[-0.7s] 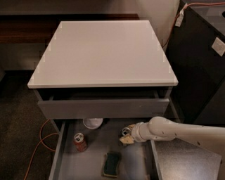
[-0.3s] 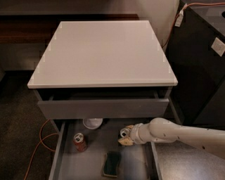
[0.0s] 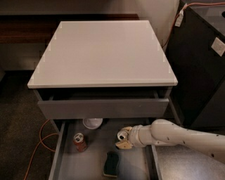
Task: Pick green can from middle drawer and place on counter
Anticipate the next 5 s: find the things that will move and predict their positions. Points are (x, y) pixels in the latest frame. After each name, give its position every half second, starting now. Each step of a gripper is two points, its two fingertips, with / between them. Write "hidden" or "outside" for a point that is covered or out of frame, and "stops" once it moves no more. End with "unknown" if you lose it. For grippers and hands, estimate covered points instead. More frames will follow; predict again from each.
green can: (122, 140) (119, 140) (116, 139) (115, 139) (114, 138) (113, 128) (113, 118) (113, 106) (117, 88) (116, 82) (115, 75)
robot gripper: (116, 144)/(119, 133) (112, 146)/(116, 132) (111, 146)/(113, 131) (110, 146)/(111, 129) (109, 146)/(110, 128) (109, 136)/(109, 118) (108, 127)/(108, 109) (109, 114)/(109, 96) (112, 95)/(112, 77) (111, 87)/(112, 70) (110, 79)/(111, 64)

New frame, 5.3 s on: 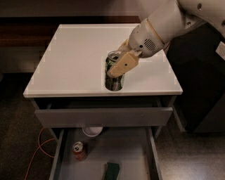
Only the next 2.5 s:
green can: (115, 71) (115, 71) (114, 67) (113, 63) (113, 62) (113, 61)
robot gripper: (109, 74)/(111, 59) (109, 74)/(111, 60) (108, 69)/(111, 56) (107, 64)/(110, 52) (107, 63)/(110, 51) (107, 61)/(110, 50)

